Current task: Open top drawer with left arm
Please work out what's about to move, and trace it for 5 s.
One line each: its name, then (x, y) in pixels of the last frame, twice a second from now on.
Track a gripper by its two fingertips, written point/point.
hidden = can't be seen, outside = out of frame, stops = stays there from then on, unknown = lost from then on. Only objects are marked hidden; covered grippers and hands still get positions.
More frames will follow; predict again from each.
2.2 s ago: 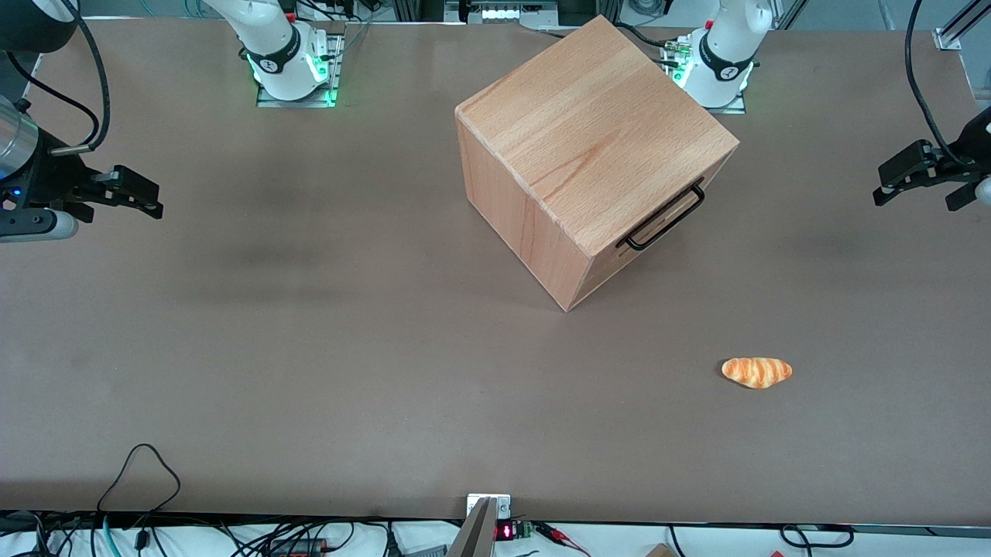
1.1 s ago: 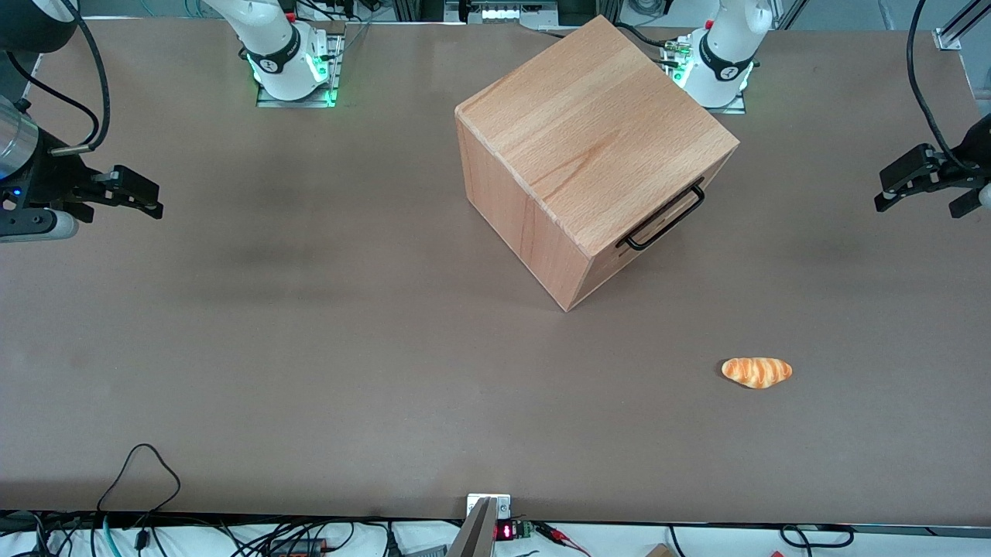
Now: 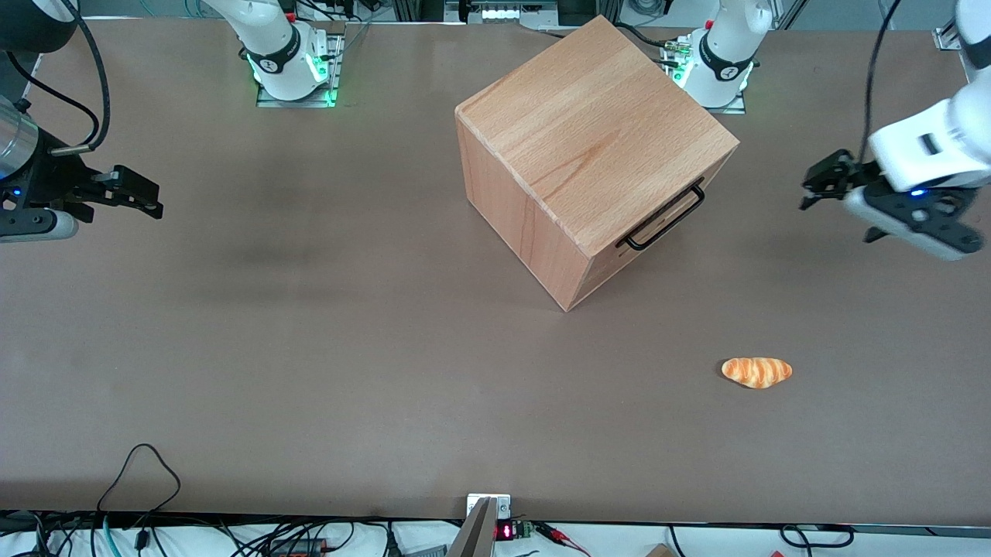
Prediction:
wooden top drawer with black handle: (601, 162) (601, 162) (601, 162) (601, 162) (601, 162) (601, 162) (601, 162) (601, 162) (607, 170) (619, 183) (630, 195)
gripper: (805, 206)/(865, 235) (743, 213)/(793, 248) (699, 219)/(741, 256) (686, 223)/(717, 264) (677, 222)/(705, 263) (673, 220)/(697, 262) (669, 222)/(691, 264) (669, 223)/(691, 266) (676, 232)/(699, 274) (690, 244)/(715, 285) (701, 254)/(729, 295)

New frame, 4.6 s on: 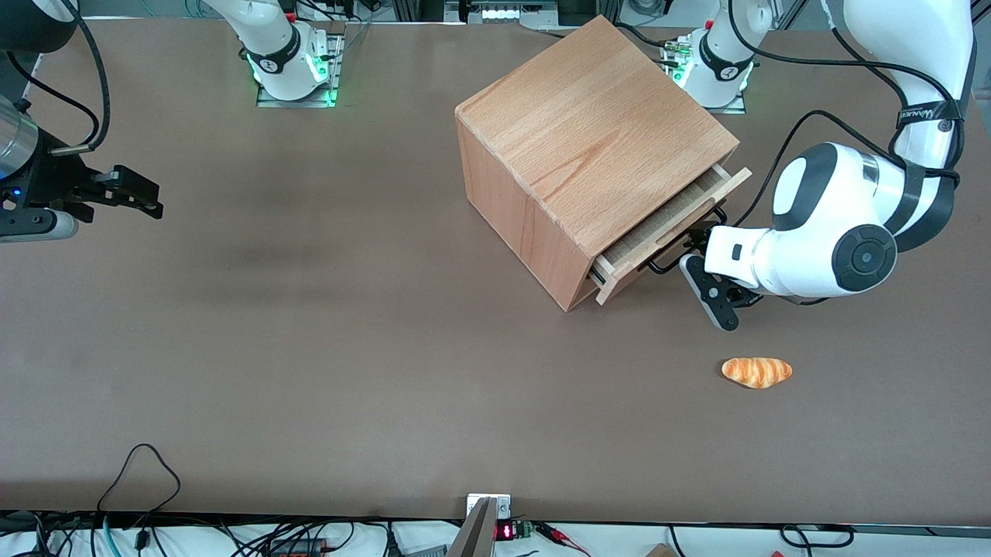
wooden top drawer with black handle: (621, 186) (632, 197) (640, 205) (649, 214) (658, 223) (666, 230) (673, 237) (680, 245) (688, 252) stops
gripper: (690, 245)/(716, 286) (704, 257)/(732, 297) (714, 268)/(744, 308) (719, 276)/(751, 315) (730, 282)/(763, 321) (740, 289)/(775, 327) (745, 297)/(780, 334) (754, 305)/(791, 342) (765, 314)/(803, 350) (772, 305)/(808, 341) (782, 300)/(820, 336)

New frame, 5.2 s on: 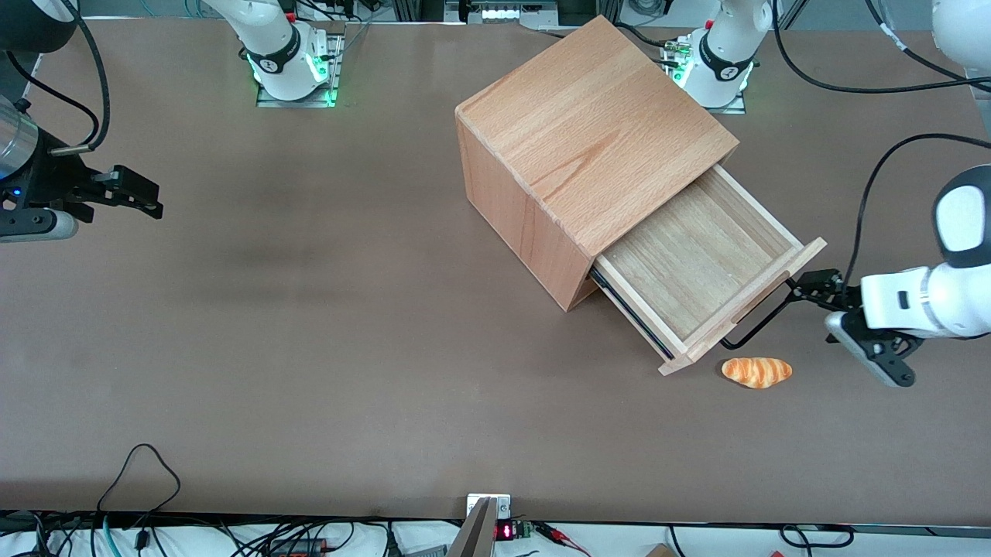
gripper: (793, 298)/(831, 335) (836, 288)/(880, 324) (892, 272)/(949, 297) (917, 244)/(979, 254) (921, 213)/(989, 215) (916, 193)/(984, 185) (897, 178)/(961, 169) (879, 166)/(944, 160) (875, 165)/(943, 168) (865, 170)/(933, 173) (866, 178)/(933, 180)

